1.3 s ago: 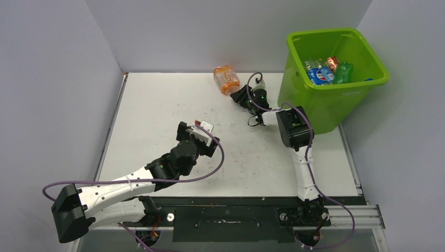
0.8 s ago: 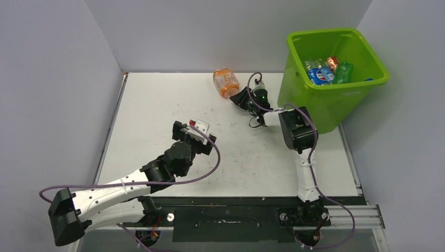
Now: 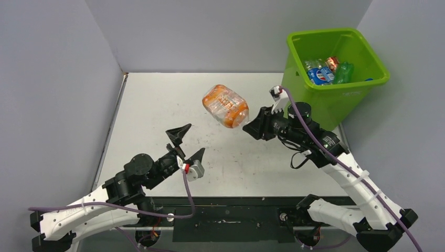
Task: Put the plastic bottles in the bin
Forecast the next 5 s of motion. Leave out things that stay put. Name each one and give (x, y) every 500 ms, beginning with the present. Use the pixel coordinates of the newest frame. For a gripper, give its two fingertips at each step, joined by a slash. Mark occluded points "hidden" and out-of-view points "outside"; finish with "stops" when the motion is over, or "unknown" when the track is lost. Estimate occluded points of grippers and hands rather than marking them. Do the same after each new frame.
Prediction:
orange-labelled plastic bottle: (227, 107) (228, 121) (229, 120) (224, 123) (221, 127) (225, 132) (243, 146) (249, 147) (262, 122) (300, 45) (337, 45)
robot's left gripper: (192, 125)/(205, 148) (209, 127)/(212, 147) (208, 121)/(212, 140) (211, 119)/(213, 137) (214, 119)/(214, 127) (215, 130)/(220, 141) (236, 151)/(242, 161) (240, 149)/(246, 159) (223, 130)/(237, 152) (187, 118)/(210, 133) (186, 126)/(208, 138)
robot's right gripper: (244, 127)/(250, 126) (249, 143)/(253, 142) (249, 144)/(253, 143) (243, 146)/(247, 145) (244, 144)/(248, 143) (254, 128)/(267, 120) (253, 115)/(268, 106) (244, 119)/(255, 113) (253, 89)/(260, 87) (330, 18)/(339, 24) (375, 21)/(384, 34)

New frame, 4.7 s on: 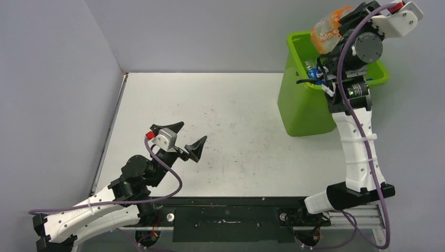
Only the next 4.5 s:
orange-labelled plastic bottle: (333, 29) (339, 54) (343, 58) stops
robot's left gripper: (185, 122)/(207, 135) (189, 127)/(210, 140) (191, 128)/(212, 141) (190, 128)/(211, 141) (181, 126)/(204, 136) (167, 130)/(191, 132) (143, 146)/(164, 142) (140, 137)/(161, 133) (140, 134)/(160, 129) (140, 132)/(160, 127)
robot's right gripper: (366, 5)/(374, 14) (356, 17)/(370, 39) (323, 12)/(340, 30) (250, 44)/(276, 45) (230, 101)/(253, 94) (232, 127)/(254, 123) (259, 134)/(280, 134) (281, 135)/(301, 135) (287, 129)/(307, 133) (291, 133)/(310, 137)

